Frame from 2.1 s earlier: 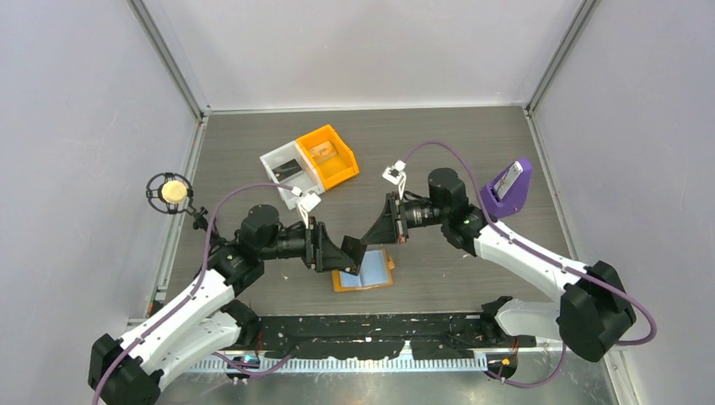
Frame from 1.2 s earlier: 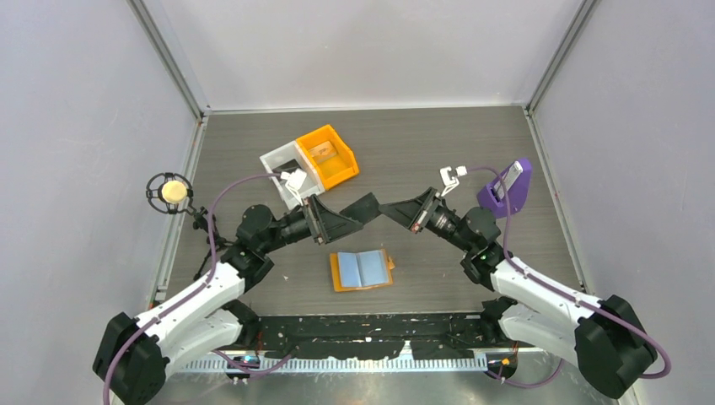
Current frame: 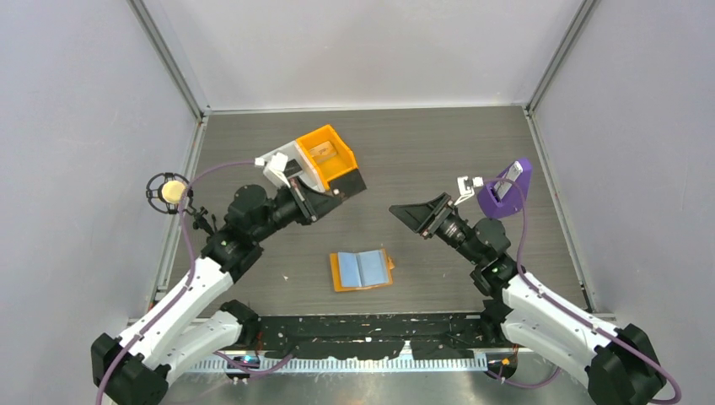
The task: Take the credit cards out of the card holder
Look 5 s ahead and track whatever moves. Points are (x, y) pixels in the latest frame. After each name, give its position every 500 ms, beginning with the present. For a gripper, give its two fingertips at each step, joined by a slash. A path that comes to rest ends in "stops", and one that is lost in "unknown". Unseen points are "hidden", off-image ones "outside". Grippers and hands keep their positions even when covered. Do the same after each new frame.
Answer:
black credit card: (347, 186) (308, 163) (288, 163) (284, 165) (284, 162) (285, 166) stops
robot's left gripper: (339, 199)/(340, 199) (303, 166)/(304, 166) (285, 160)/(285, 160) (288, 160)/(289, 159) (290, 155)/(290, 155) (290, 162)/(290, 162) (290, 161)/(290, 161) (288, 162)/(289, 162) (286, 165)/(288, 164) (280, 163)/(284, 161) (281, 159)/(287, 157)
robot's right gripper: (391, 207)/(396, 209) (395, 215)/(404, 217) (398, 221)/(408, 222) (397, 222)/(409, 223) stops

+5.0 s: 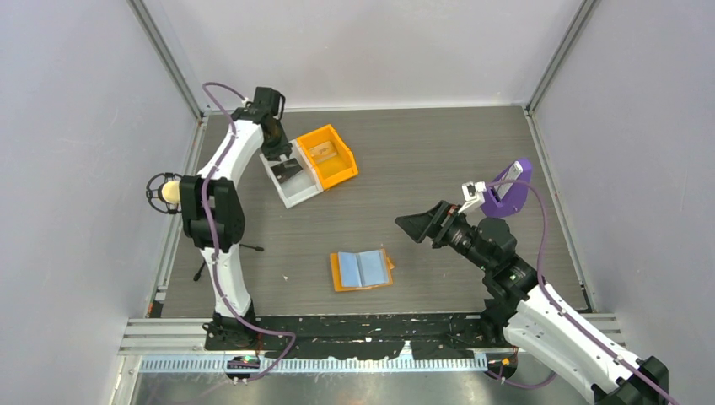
robot's left gripper: (282, 159)/(288, 156) (318, 178)/(326, 177) (345, 255)/(352, 256) (351, 269)/(355, 269) (352, 273)/(355, 272) (345, 274)/(349, 273) (346, 275)/(350, 275) (347, 275)/(350, 275) (340, 277)/(344, 276) stops
robot's right gripper: (397, 218)/(413, 221) (396, 235)/(414, 239) (390, 249)/(403, 250) (370, 265)/(383, 265) (368, 265)/(379, 266) (371, 263)/(381, 264) (368, 264)/(380, 265) (357, 261)/(367, 263) (363, 261)/(375, 263) stops

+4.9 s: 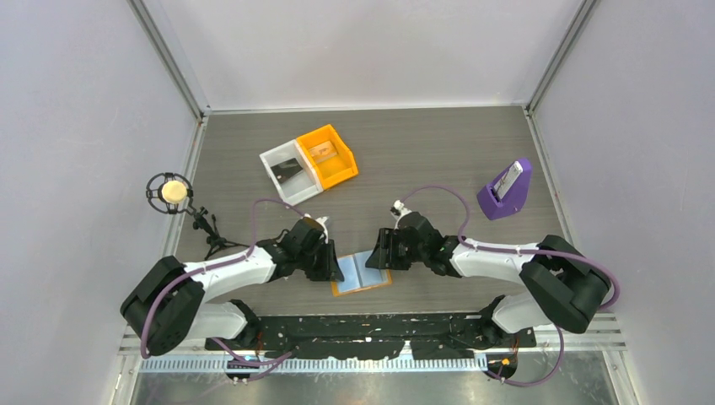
robot's left gripper: (339, 278)/(343, 278) (341, 279)/(345, 278) (341, 279)/(345, 278) (333, 272)/(338, 271) (320, 265)/(326, 263) (329, 268)/(334, 267) (343, 267)/(347, 266) (339, 276)/(343, 275) (341, 275)/(345, 274) (338, 277)/(342, 276) (332, 277)/(337, 277)
robot's right gripper: (366, 265)/(379, 265) (363, 264)/(374, 265) (356, 261)/(365, 262) (352, 263)/(360, 264) (336, 271)/(346, 271) (339, 268)/(350, 268) (366, 258)/(378, 258) (369, 265)/(382, 265) stops

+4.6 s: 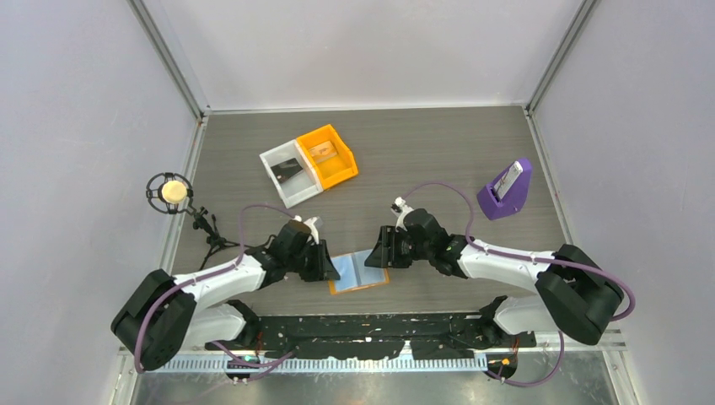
robot's right gripper: (366, 263)/(378, 263) (367, 266)/(380, 266) (367, 266)/(380, 267) (362, 262)/(373, 263) (356, 264)/(366, 265) (345, 272)/(357, 272) (352, 264)/(364, 262) (371, 258)/(383, 257) stops

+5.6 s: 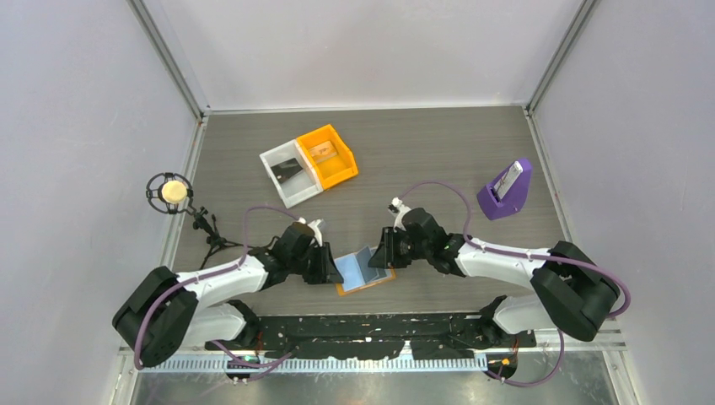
black credit card: (372, 264) (368, 265) (364, 266) (359, 269) (353, 271) (352, 272) (354, 271) stops
robot's right gripper: (369, 264)/(374, 264) (365, 263)/(369, 263) (363, 265)/(367, 265) (358, 269)/(363, 268) (358, 266)/(363, 266) (354, 261)/(360, 260) (357, 264)/(364, 264) (359, 265)/(367, 265) (358, 267)/(366, 267) (361, 266)/(362, 266) (365, 265)/(365, 265)

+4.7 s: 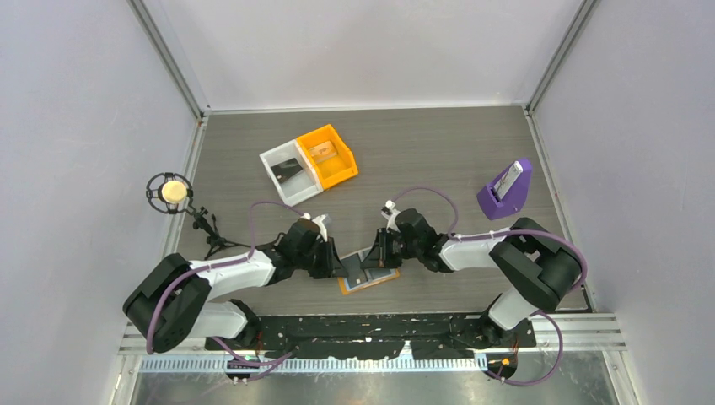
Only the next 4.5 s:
black credit card: (355, 270) (360, 271) (362, 271) (373, 266) (378, 247) (380, 240) (379, 240) (372, 257) (373, 267) (368, 248)
robot's left gripper: (344, 274)/(347, 274) (345, 274)/(348, 273) (345, 274)/(348, 273) (344, 274)/(347, 274) (348, 254)/(358, 253) (370, 248)/(377, 246) (379, 251)/(379, 251) (367, 270)/(367, 270) (369, 280)/(369, 280) (359, 259)/(367, 262)
robot's right gripper: (362, 266)/(362, 266) (368, 266)/(368, 266) (370, 267)/(370, 267) (381, 263)/(381, 263) (387, 245)/(387, 245) (393, 235)/(393, 236) (390, 241)/(392, 241) (384, 247)/(392, 238) (375, 255)/(378, 251) (372, 237)/(372, 237)

